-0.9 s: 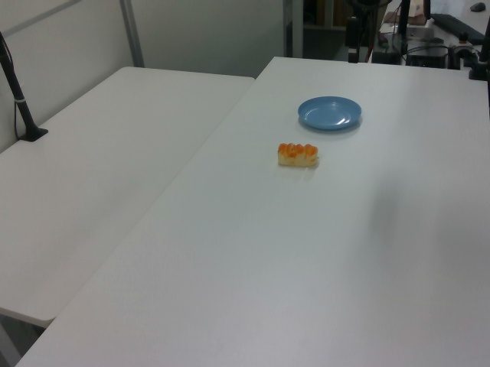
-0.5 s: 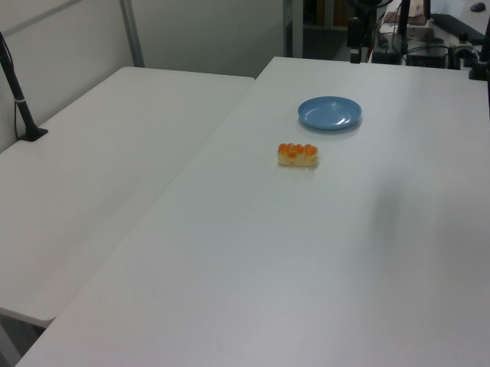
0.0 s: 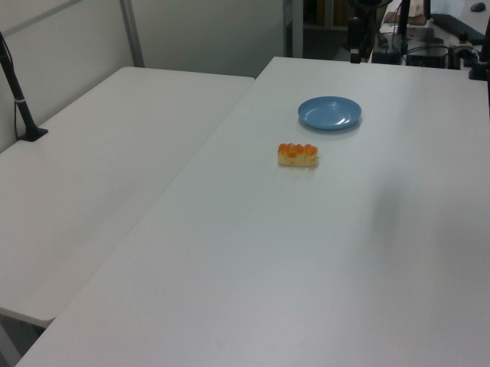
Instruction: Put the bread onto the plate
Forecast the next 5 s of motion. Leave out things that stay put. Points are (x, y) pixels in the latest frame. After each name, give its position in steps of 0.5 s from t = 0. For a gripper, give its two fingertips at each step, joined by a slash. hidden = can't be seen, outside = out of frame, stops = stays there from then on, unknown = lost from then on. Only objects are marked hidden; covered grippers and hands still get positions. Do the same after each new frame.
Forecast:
bread roll: (298, 155) (298, 155) (298, 155) (298, 155) (298, 155) (298, 155) (298, 155) (298, 155) (298, 154) (294, 142) (313, 113)
gripper: (367, 47)/(357, 63) (367, 47)/(357, 63) (367, 47)/(357, 63) (366, 52)/(356, 68) (343, 77)/(335, 92) (321, 113)/(314, 131) (314, 131)/(306, 149) (308, 143)/(301, 161) (303, 150)/(297, 166) (297, 148)/(295, 153) (312, 116)/(310, 122)

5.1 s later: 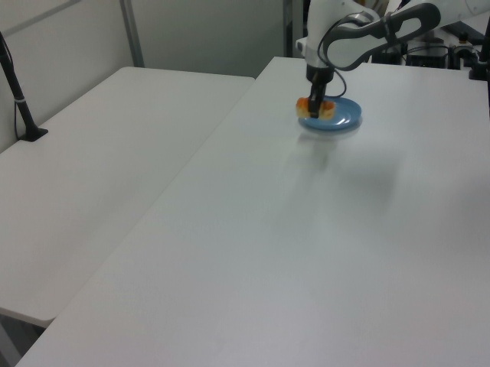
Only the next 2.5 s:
bread roll: (315, 109) (330, 100) (327, 110) stops
gripper: (317, 113)/(314, 118) (332, 102)/(330, 108) (329, 109)/(326, 120) (327, 97)/(322, 115) (316, 89)/(308, 107) (338, 68)/(328, 85)

